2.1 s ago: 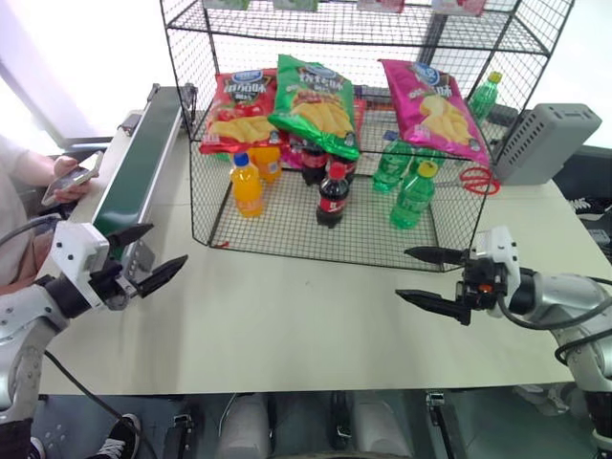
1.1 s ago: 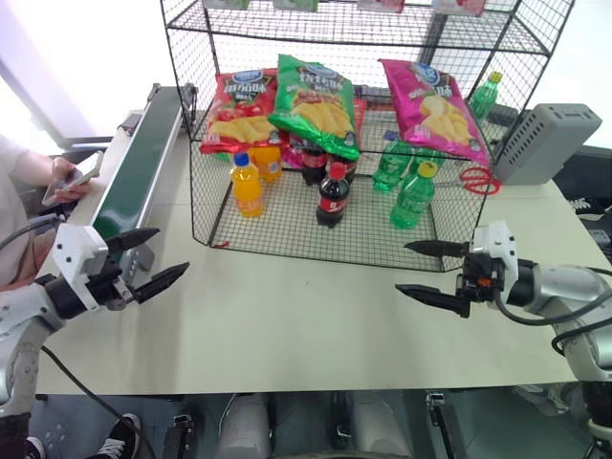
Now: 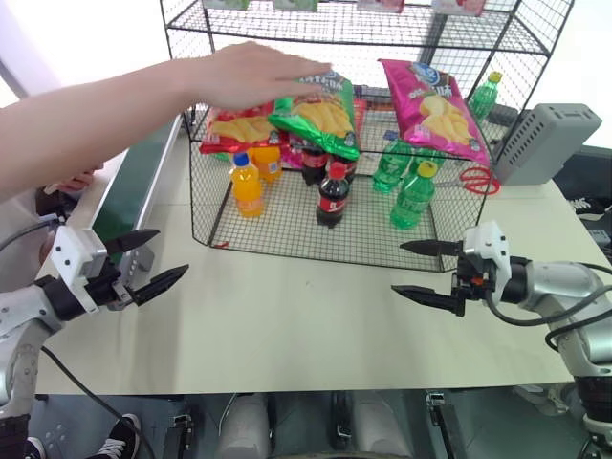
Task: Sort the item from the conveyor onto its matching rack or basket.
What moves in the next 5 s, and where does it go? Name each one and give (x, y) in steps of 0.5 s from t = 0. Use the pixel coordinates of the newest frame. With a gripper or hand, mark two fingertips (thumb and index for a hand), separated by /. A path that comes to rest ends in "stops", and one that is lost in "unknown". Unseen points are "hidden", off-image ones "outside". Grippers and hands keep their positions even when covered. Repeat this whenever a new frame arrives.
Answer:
pink chip bag: (434, 112) (433, 117) (288, 98) (90, 66) (136, 89) (155, 105) (145, 121) (125, 152) (107, 188) (87, 227) (69, 275)
left gripper: (161, 230)/(189, 265) (160, 224)/(190, 258) (161, 216)/(192, 249) (165, 219)/(195, 253) (167, 225)/(196, 259) (164, 232)/(193, 265) (147, 240)/(178, 275) (101, 253)/(137, 293) (58, 270)/(95, 312) (32, 287)/(65, 328) (51, 279)/(80, 323)
right gripper: (400, 246)/(390, 287) (402, 244)/(392, 284) (405, 242)/(394, 282) (405, 242)/(395, 283) (403, 243)/(394, 284) (396, 242)/(388, 283) (372, 243)/(366, 284) (334, 247)/(329, 290) (306, 253)/(306, 299) (290, 262)/(294, 311) (296, 244)/(294, 290)
hand on the left: (78, 161)/(101, 167) outside outside (74, 154)/(100, 166) (71, 160)/(94, 173) outside outside (62, 159)/(85, 174) stops
hand on the right: (320, 90)/(332, 66) (397, 96)/(406, 75) (387, 103)/(398, 90) outside (172, 113)/(178, 99) (179, 121)/(180, 107) (133, 119)/(134, 104) (55, 190)/(69, 175) (38, 250)/(51, 236) (31, 253)/(44, 240) (32, 253)/(45, 240)

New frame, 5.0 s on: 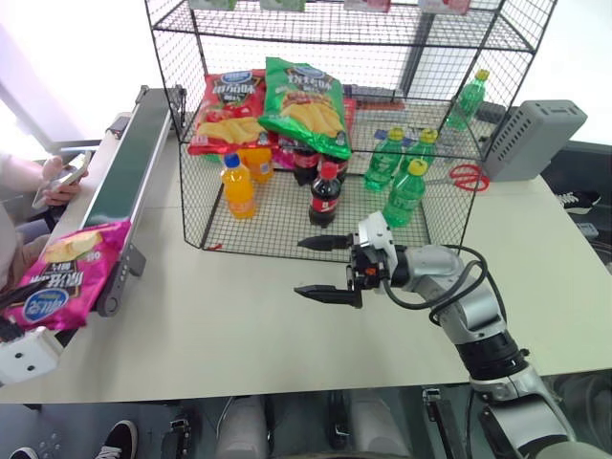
pink chip bag: (69, 275) (69, 281) (98, 272) (176, 267) (236, 240) (266, 229) (281, 229) (285, 234) (314, 234) (385, 185) (449, 120)
left gripper: (51, 279)/(80, 323) (52, 303)/(55, 308) (83, 259)/(81, 266) (163, 244)/(159, 251) (223, 218)/(220, 226) (249, 203)/(245, 210) (251, 188)/(247, 196) (251, 194)/(248, 201) (235, 220)/(229, 198) (242, 227)/(228, 197) (264, 221)/(247, 188)
right gripper: (296, 244)/(294, 290) (298, 242)/(295, 289) (314, 241)/(312, 286) (320, 248)/(323, 288) (317, 251)/(322, 290) (325, 249)/(327, 283) (337, 254)/(338, 290) (331, 271)/(330, 285) (345, 270)/(343, 278) (407, 217)/(405, 224) (472, 144)/(469, 150)

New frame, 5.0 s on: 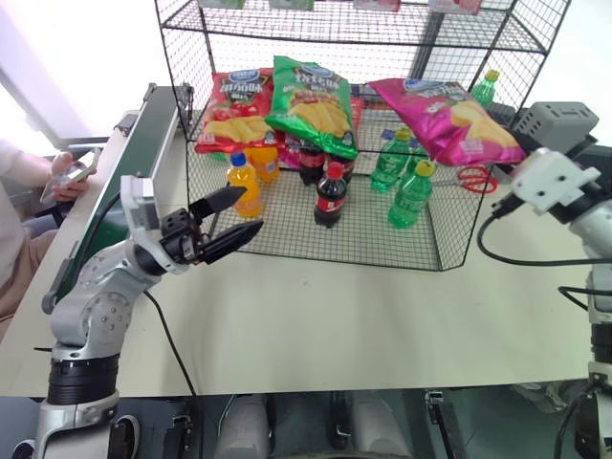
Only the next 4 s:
pink chip bag: (449, 120) (432, 111) (422, 108) (419, 116) (415, 117) (411, 113) (408, 97) (406, 103) (405, 104)
left gripper: (264, 221)/(247, 188) (275, 224)/(255, 189) (284, 216)/(260, 181) (290, 221)/(266, 185) (293, 225)/(269, 189) (295, 229)/(270, 193) (292, 233)/(268, 197) (290, 234)/(265, 199) (270, 247)/(246, 208)
right gripper: (472, 144)/(469, 150) (445, 125)/(441, 130) (432, 115)/(428, 121) (434, 115)/(426, 128) (440, 112)/(420, 147) (443, 113)/(419, 157) (437, 130)/(431, 138) (438, 129)/(423, 152) (424, 183)/(409, 211)

